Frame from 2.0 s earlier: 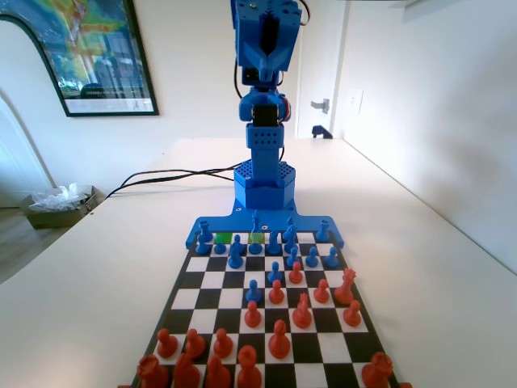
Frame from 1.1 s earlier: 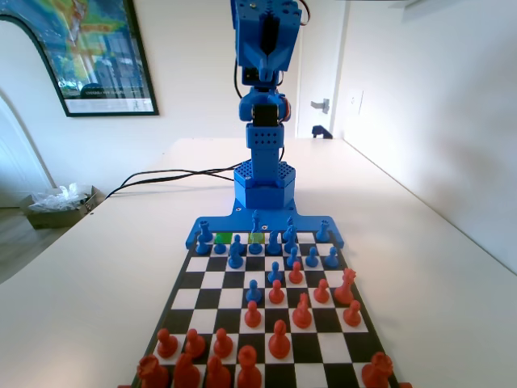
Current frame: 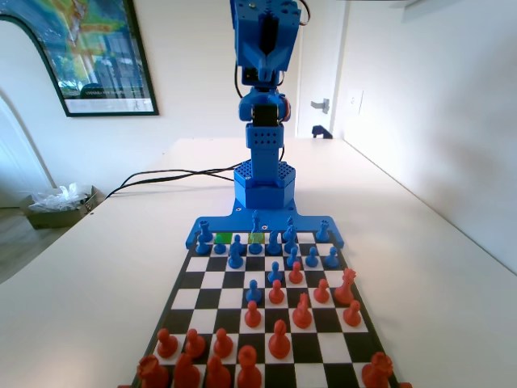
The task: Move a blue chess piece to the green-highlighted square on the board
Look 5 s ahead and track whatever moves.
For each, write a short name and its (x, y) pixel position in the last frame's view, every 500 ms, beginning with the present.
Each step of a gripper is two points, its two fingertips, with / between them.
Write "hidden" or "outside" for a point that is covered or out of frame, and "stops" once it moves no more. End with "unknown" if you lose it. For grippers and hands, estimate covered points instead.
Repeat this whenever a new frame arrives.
gripper: (257, 98)/(257, 98) (260, 98)/(260, 98) (266, 79)/(266, 79) (281, 129)/(281, 129) (282, 175)/(282, 175) (265, 195)/(265, 195) (261, 209)/(261, 209) (258, 216)/(261, 219) (254, 217)/(258, 221) (253, 222)/(257, 226) (254, 225)/(258, 229)

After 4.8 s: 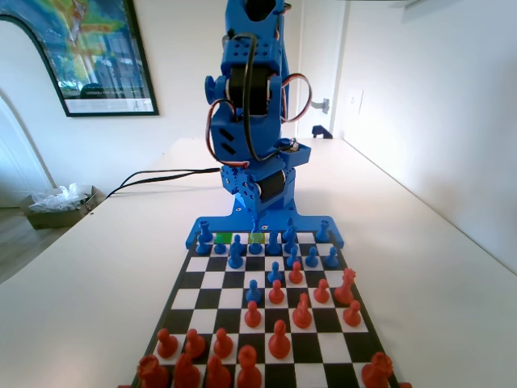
blue chess king: (256, 227) (256, 227) (256, 227) (256, 227) (254, 226) (244, 220) (229, 220) (222, 224) stops
gripper: (253, 224)/(257, 227) (253, 226)/(258, 229) (252, 230)/(256, 233) (253, 230)/(255, 231) (253, 225)/(255, 227) (240, 222)/(242, 224) (225, 221)/(227, 223) (219, 224)/(220, 225) (217, 227)/(219, 230) (215, 229)/(218, 233) (215, 219)/(217, 223)

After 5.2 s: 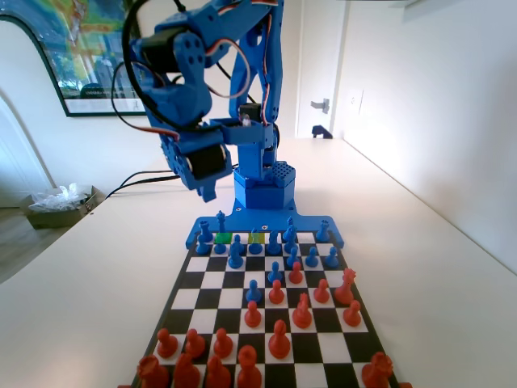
blue chess rook: (205, 231) (205, 231) (205, 231) (205, 231) (205, 231) (205, 231) (205, 231) (206, 231) (206, 231) (207, 225) (202, 207)
gripper: (207, 208)/(209, 211) (174, 198)/(177, 198) (170, 223)/(175, 224) (191, 232)/(198, 233) (197, 235)/(204, 236) (199, 238)/(206, 239) (194, 242)/(200, 243) (200, 245)/(207, 246) (201, 245)/(204, 246) (199, 239)/(203, 240) (197, 214)/(201, 215)

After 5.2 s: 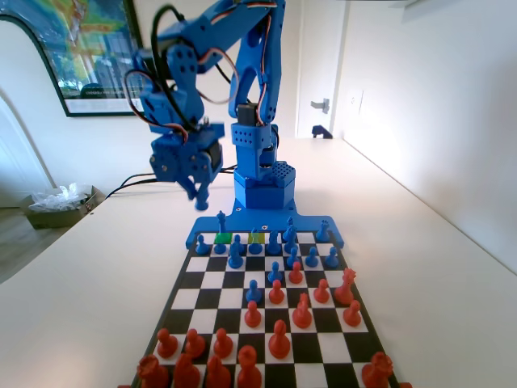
blue chess rook: (200, 200) (214, 208) (228, 216) (237, 221) (236, 220) (236, 218) (239, 220) (243, 222) (246, 224) (242, 229) (241, 232)
gripper: (200, 191)/(204, 191) (215, 196)/(219, 196) (232, 232)/(236, 232) (230, 238)/(234, 239) (232, 240)/(236, 240) (234, 227)/(237, 227) (230, 223)/(233, 225) (239, 228)/(241, 230) (243, 234)/(245, 236) (242, 238)/(244, 239) (240, 240)/(242, 242)

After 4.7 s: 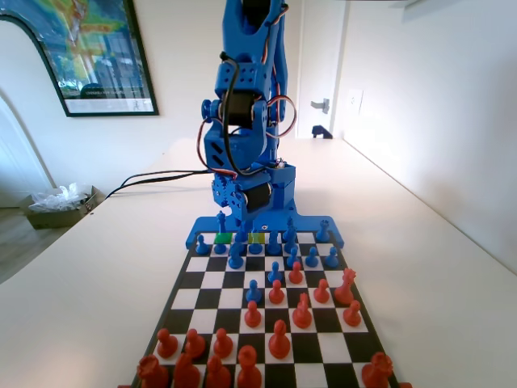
gripper: (241, 238)/(244, 240) (240, 240)/(243, 242) (239, 239)/(244, 243) (242, 235)/(247, 239) (242, 232)/(247, 235) (238, 232)/(244, 236) (237, 228)/(243, 231) (238, 206)/(245, 208) (248, 128)/(248, 128) (270, 99)/(270, 99) (274, 109)/(274, 109)

